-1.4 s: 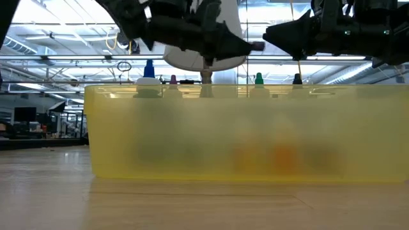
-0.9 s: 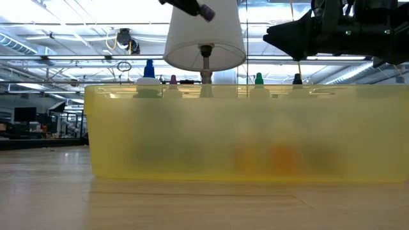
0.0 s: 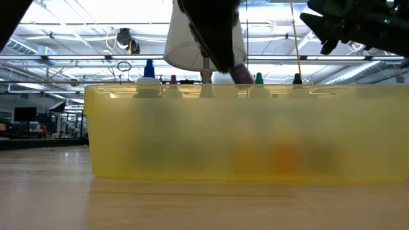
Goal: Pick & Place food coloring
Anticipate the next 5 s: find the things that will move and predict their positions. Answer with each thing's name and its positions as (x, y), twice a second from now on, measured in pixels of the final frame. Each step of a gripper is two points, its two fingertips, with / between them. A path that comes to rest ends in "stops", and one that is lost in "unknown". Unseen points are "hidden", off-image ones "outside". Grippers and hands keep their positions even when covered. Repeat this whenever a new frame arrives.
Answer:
purple-capped food coloring bottle: (226, 61) (203, 112) (179, 147) (169, 159) stops
robot's left gripper: (226, 69)/(226, 67) (200, 112)/(200, 110) (193, 130)/(193, 129) (189, 137)/(189, 135) (228, 88)/(232, 80) outside (143, 28)/(142, 20) (113, 53)/(111, 46) (113, 61)/(111, 55) (113, 72)/(112, 67) (113, 73)/(112, 68)
robot's right gripper: (305, 6)/(301, 16) (304, 9)/(300, 19) (304, 9)/(300, 19) (304, 10)/(300, 20) (304, 11)/(300, 21) (304, 12)/(299, 21) (303, 14)/(299, 24) (296, 42)/(295, 48) (310, 52)/(311, 56) (313, 56)/(313, 60) (313, 54)/(313, 58)

